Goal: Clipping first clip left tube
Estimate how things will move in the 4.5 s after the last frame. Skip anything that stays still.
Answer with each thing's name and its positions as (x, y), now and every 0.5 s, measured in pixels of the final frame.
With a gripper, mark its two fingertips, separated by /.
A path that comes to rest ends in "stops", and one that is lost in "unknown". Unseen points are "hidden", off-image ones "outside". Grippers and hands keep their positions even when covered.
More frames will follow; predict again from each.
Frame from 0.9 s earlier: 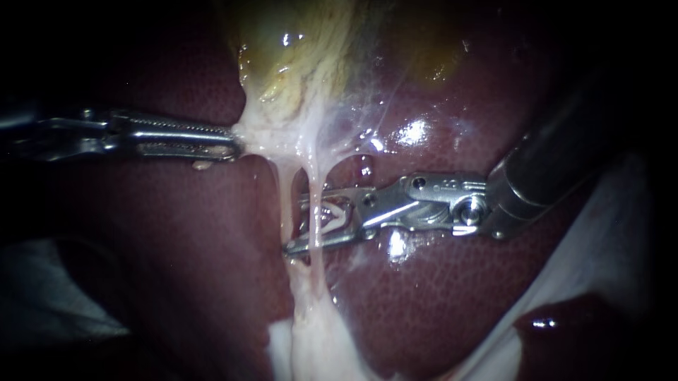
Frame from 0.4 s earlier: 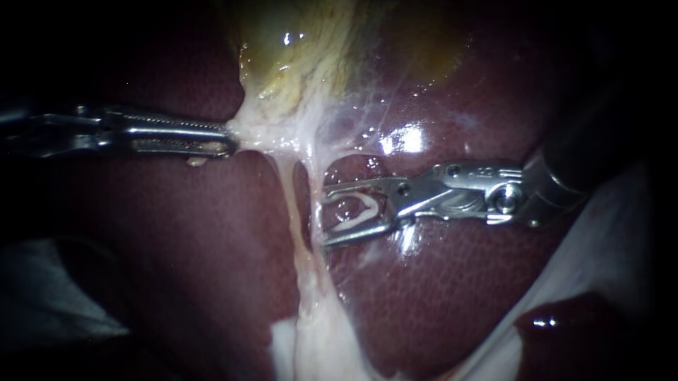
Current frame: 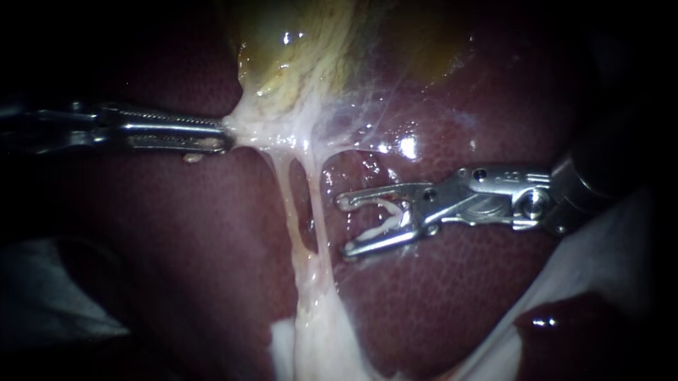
white surgical clip: (379, 218) (364, 242) (339, 244) (339, 234) (330, 235) (314, 248) (297, 263) (285, 275) (280, 275) (275, 267)
beige tissue tube: (290, 212) (289, 212) (289, 212) (289, 212) (287, 213) (282, 216) stops
right gripper: (338, 202)/(343, 254) (321, 223)/(325, 277) (300, 225)/(300, 278) (302, 216)/(302, 266) (294, 218)/(293, 267) (279, 233)/(279, 286) (257, 247)/(260, 300) (242, 261)/(247, 312) (237, 269)/(240, 302) (234, 267)/(235, 280)

